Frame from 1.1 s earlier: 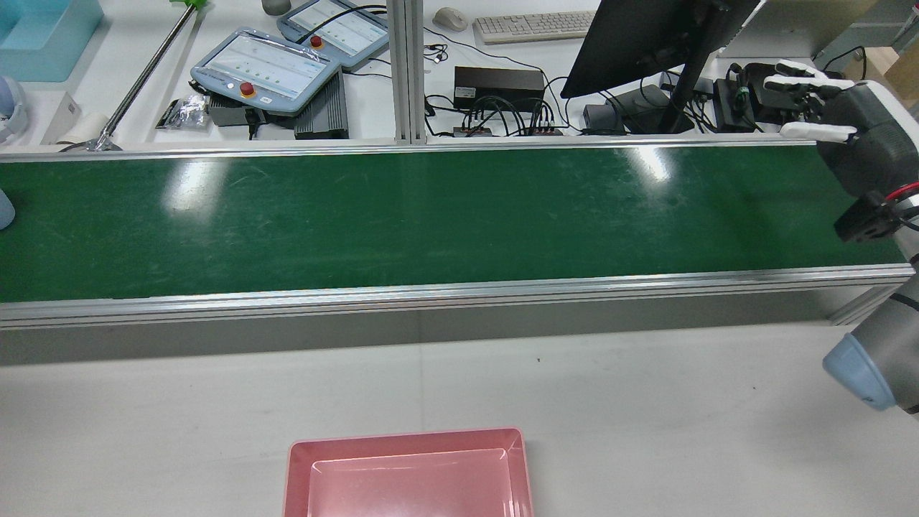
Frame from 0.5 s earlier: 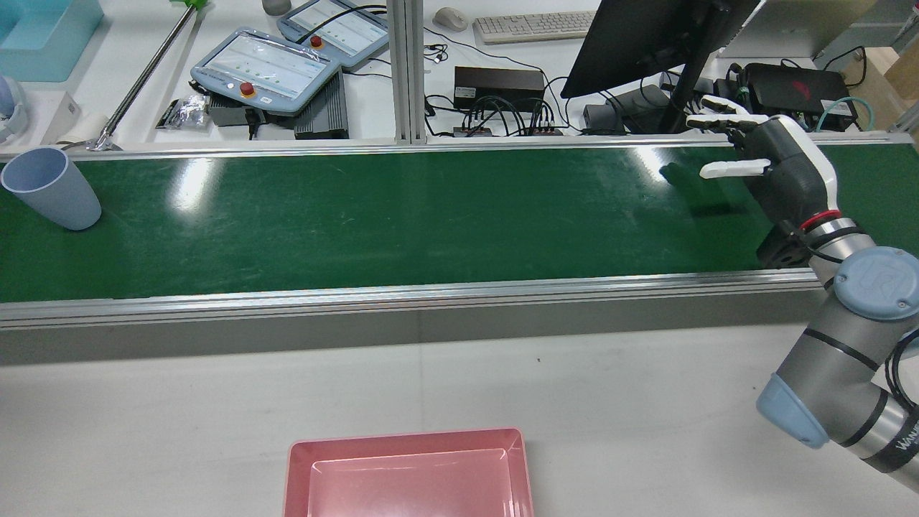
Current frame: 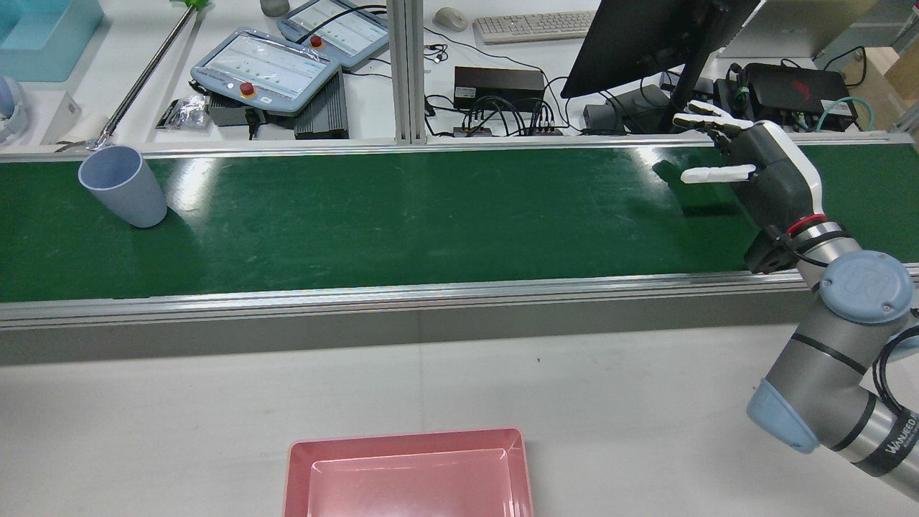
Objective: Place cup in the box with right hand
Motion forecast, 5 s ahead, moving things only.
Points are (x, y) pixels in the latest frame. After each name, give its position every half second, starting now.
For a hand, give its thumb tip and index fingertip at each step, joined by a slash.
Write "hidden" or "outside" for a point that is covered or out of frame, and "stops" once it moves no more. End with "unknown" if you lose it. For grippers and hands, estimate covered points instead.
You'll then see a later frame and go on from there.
light blue plastic cup: (124, 185) (201, 183) (275, 181) (346, 179) (417, 177) (487, 176) (556, 174) (612, 171) (654, 167) (675, 162) (648, 176)
right five-fingered robot hand: (682, 177)/(673, 119) (672, 173)/(666, 120) (668, 186)/(656, 128) (656, 191)/(645, 135) (642, 189)/(634, 138) (636, 195)/(625, 140) (632, 198)/(618, 142) (633, 195)/(622, 143) (643, 187)/(639, 143) (644, 179)/(643, 137) (618, 194)/(610, 147)

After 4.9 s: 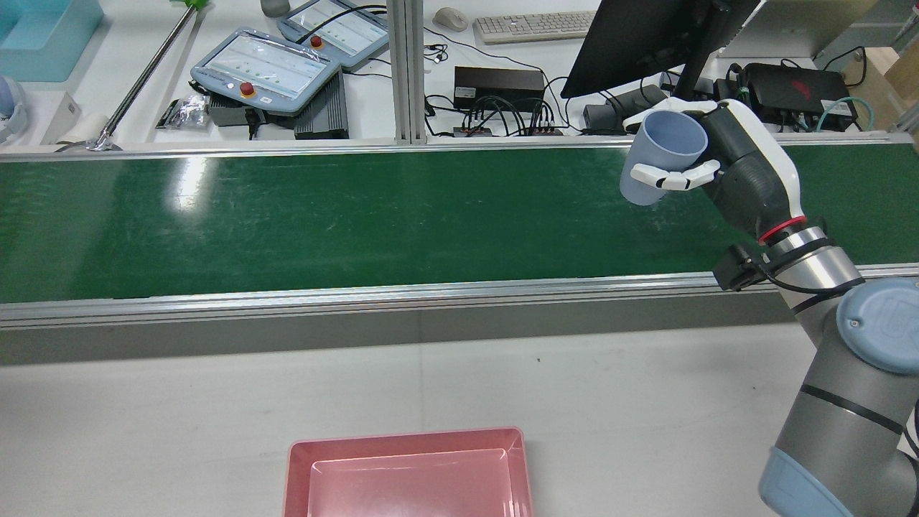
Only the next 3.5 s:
light blue plastic cup: (662, 155) (584, 271) (506, 386) (463, 449) (454, 470) (467, 511) hidden hidden
right five-fingered robot hand: (632, 171)/(625, 125) (555, 299)/(543, 244) (478, 428)/(461, 363) (440, 491)/(415, 416) (449, 508)/(408, 410) (459, 502)/(419, 377) (582, 345)/(543, 256) (758, 189)/(723, 123)

